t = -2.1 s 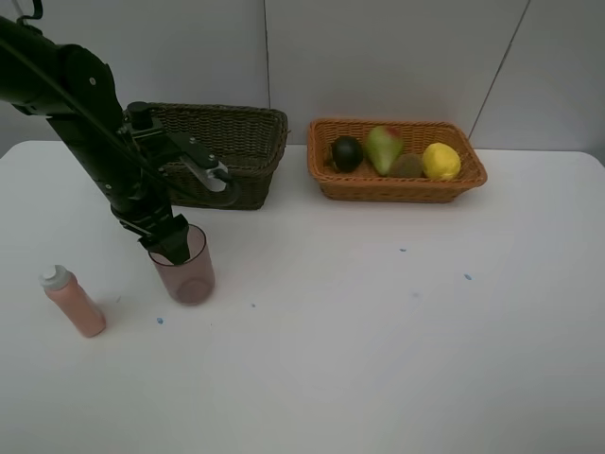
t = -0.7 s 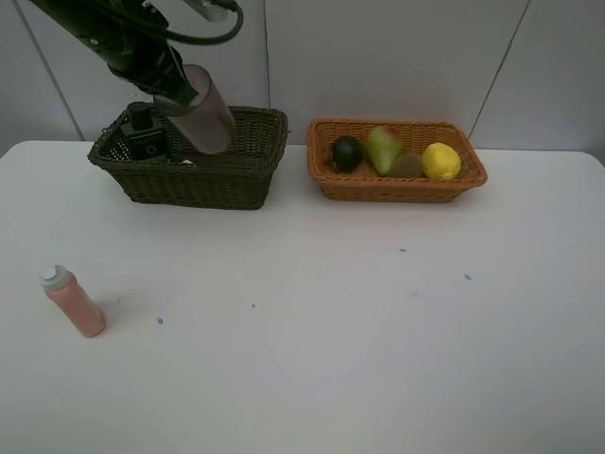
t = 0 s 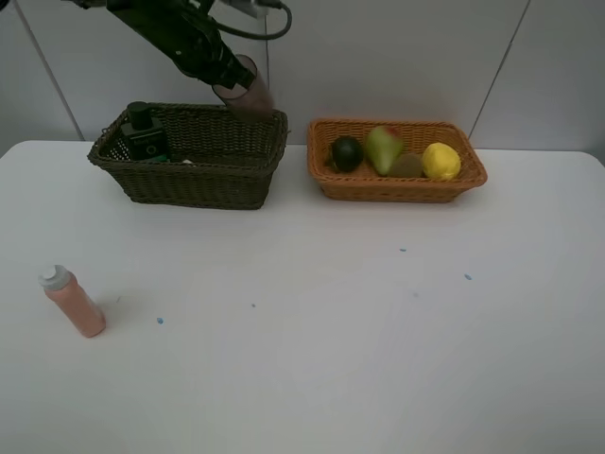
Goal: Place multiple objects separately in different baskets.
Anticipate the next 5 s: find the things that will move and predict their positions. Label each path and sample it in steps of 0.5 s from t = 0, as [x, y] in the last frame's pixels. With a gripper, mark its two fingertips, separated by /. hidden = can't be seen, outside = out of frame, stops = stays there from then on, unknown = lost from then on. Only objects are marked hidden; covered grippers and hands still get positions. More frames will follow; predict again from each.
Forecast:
translucent mauve cup: [246, 90] [251, 128] [251, 141] [251, 153] [252, 156] [245, 158] stops
black gripper: [250, 83]/[242, 90] [258, 118]/[250, 123] [255, 129]/[247, 135] [259, 141]/[243, 146] [262, 137]/[233, 138] [242, 113]/[202, 105] [187, 113]/[139, 94] [97, 184]/[68, 139] [23, 271]/[32, 193] [18, 288]/[34, 212] [32, 282]/[17, 227]

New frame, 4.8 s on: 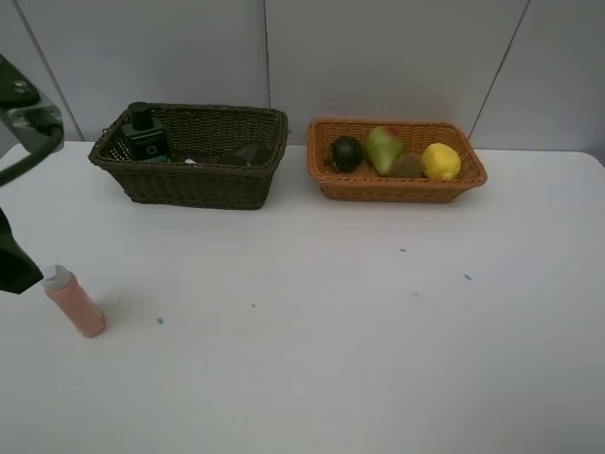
pink bottle with white cap: [74, 302] [74, 302] [74, 302] [74, 302] [74, 302] [74, 302] [74, 302] [77, 300] [78, 295] [86, 273] [125, 172]
black gripper: [40, 279]/[14, 227] [17, 288]/[24, 227] [16, 283]/[45, 228] [29, 293]/[66, 239] [40, 299]/[77, 254] [48, 301]/[79, 266] [55, 302]/[81, 276] [60, 296]/[81, 278] [60, 290]/[82, 273] [68, 269]/[90, 252] [109, 175]/[121, 152]

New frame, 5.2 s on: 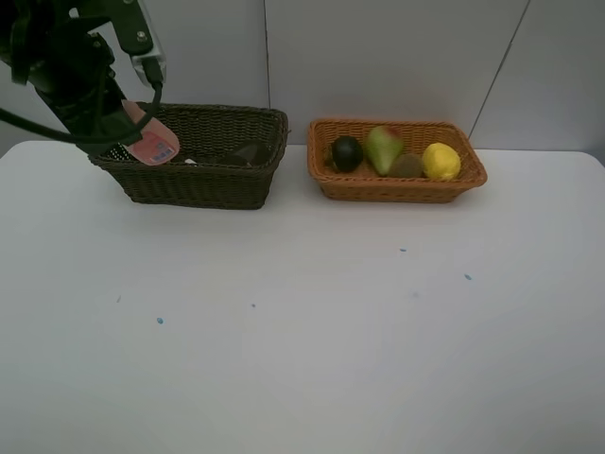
pink bottle with white cap: [141, 131] [178, 108] [201, 116] [209, 132] [214, 140] stops
black gripper: [126, 138]/[134, 113] [175, 111]/[174, 88] [205, 118]/[207, 99] [213, 131]/[214, 113] [223, 136]/[195, 125] [219, 133]/[177, 120] [205, 115]/[158, 96] [115, 44]/[45, 18] outside outside outside

